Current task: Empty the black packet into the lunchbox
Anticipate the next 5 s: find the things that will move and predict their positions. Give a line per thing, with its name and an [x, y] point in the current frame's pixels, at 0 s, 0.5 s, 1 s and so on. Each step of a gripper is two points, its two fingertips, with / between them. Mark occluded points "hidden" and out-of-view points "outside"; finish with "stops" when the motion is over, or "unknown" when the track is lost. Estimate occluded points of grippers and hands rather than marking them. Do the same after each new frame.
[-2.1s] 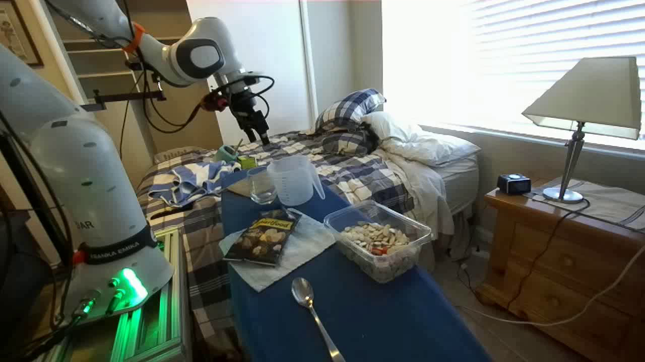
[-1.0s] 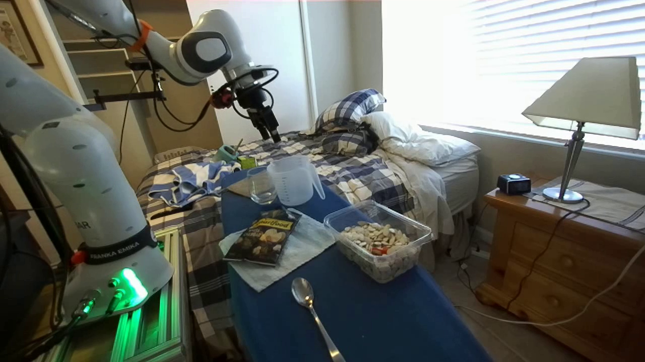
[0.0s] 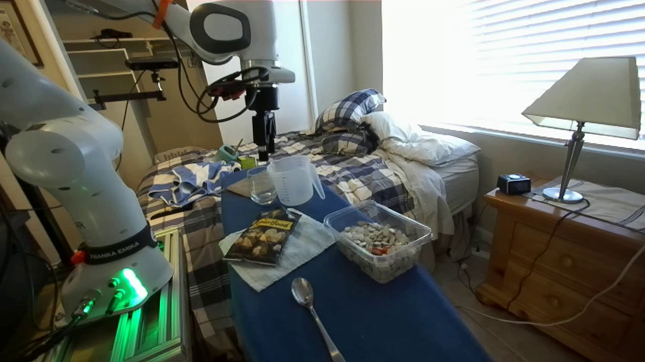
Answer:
gripper: [264, 160]/[271, 153] [265, 165]/[275, 158] [258, 177]/[280, 168] [237, 207]/[267, 197] [236, 229]/[263, 216] [259, 237]/[281, 219] [270, 239]/[283, 226] [275, 240]/[281, 233] [277, 238]/[277, 238] [277, 235]/[285, 226] [268, 236]/[286, 219]

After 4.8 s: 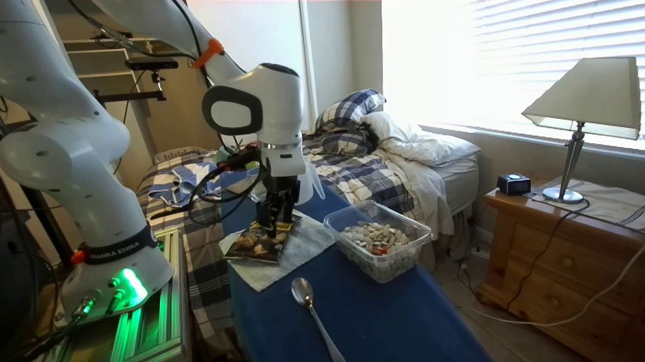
black snack packet: [264, 238] [263, 239] [263, 240] [264, 236] [270, 224] [276, 211] [292, 186] [301, 176] [318, 169] [345, 169] [376, 174]
gripper: [273, 235]/[287, 222] [266, 236]/[285, 218] [266, 243]/[281, 229] [273, 240]/[278, 235] [277, 231]/[280, 227] [286, 206]/[288, 202] [295, 182]/[297, 178] [307, 170]/[309, 166] [320, 163]/[320, 160] [348, 155]/[346, 152] [377, 168]/[372, 166]

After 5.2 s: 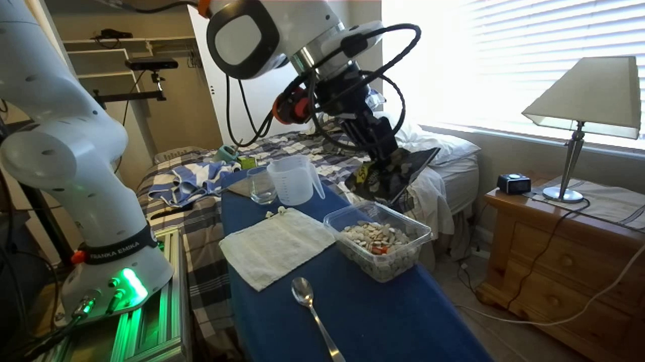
black snack packet: [389, 176] [404, 179] [416, 175] [422, 169] [416, 172] [411, 168] [409, 163] [408, 171] [405, 175] [400, 153] [403, 146]
gripper: [387, 168]/[381, 166] [401, 174]/[394, 173] [412, 170]/[404, 171] [418, 162]/[410, 164] [411, 168]/[403, 171] [404, 150]/[397, 154] [405, 158]/[398, 161] [405, 169]/[398, 172] [401, 175]/[394, 177] [396, 149]/[389, 152] [396, 141]/[389, 145]

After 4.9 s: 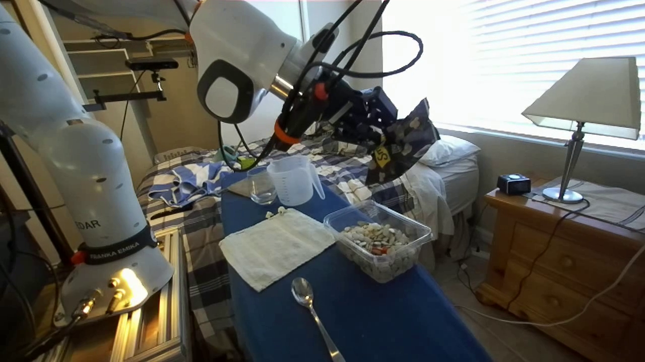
black snack packet: [402, 145] [408, 153] [408, 158] [405, 158] [403, 156] [407, 164] [406, 171] [403, 178] [403, 186] [410, 194] [411, 195]
gripper: [395, 140]/[388, 144] [402, 148]/[394, 153] [402, 151]/[394, 156] [395, 155]/[388, 162] [391, 149]/[384, 155] [397, 161]/[389, 167] [400, 163]/[393, 168] [397, 170]/[391, 174] [398, 180]/[392, 182] [400, 186]/[396, 187] [402, 183]/[394, 186]

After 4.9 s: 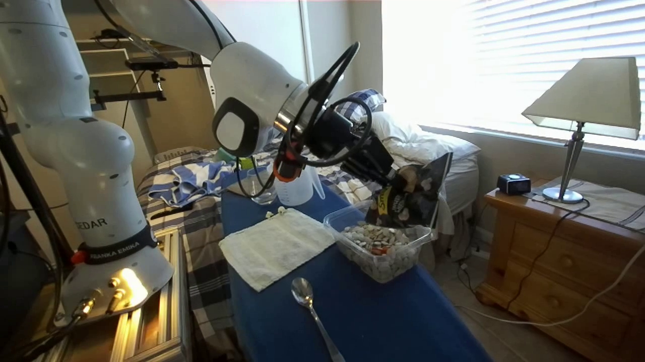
black snack packet: [411, 195] [411, 192] [408, 191] [396, 210] [393, 186] [393, 152] [341, 165] [285, 181] [266, 196] [282, 209] [304, 233]
gripper: [402, 184]/[395, 186] [398, 183]/[398, 184] [398, 181]/[398, 181] [387, 200]/[387, 200] [389, 179]/[389, 179] [386, 143]/[386, 143] [338, 145]/[338, 145] [274, 169]/[274, 169] [268, 191]/[268, 191] [282, 192]/[284, 188] [284, 186]/[288, 177]

